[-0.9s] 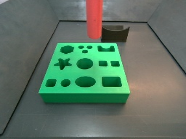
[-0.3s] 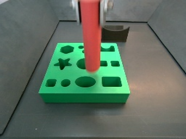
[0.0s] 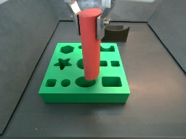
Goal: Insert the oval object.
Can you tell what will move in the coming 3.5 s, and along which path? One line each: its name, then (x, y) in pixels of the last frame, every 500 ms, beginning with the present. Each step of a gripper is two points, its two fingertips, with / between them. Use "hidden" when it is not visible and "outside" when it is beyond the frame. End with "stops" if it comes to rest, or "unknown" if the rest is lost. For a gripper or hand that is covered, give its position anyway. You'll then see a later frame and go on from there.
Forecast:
red oval peg: (91, 45) (88, 48) (87, 53) (83, 56) (78, 60) (80, 65) (83, 71) (85, 74)
green shape-sorting board: (85, 71) (85, 71) (85, 71) (83, 71) (81, 71) (82, 72) (84, 73) (85, 74)
gripper: (98, 36)/(82, 33) (94, 42)/(83, 35) (89, 49)/(83, 40) (83, 52)/(84, 42) (71, 57)/(77, 47) (75, 64)/(81, 54) (79, 72)/(84, 62) (80, 74)/(84, 64)

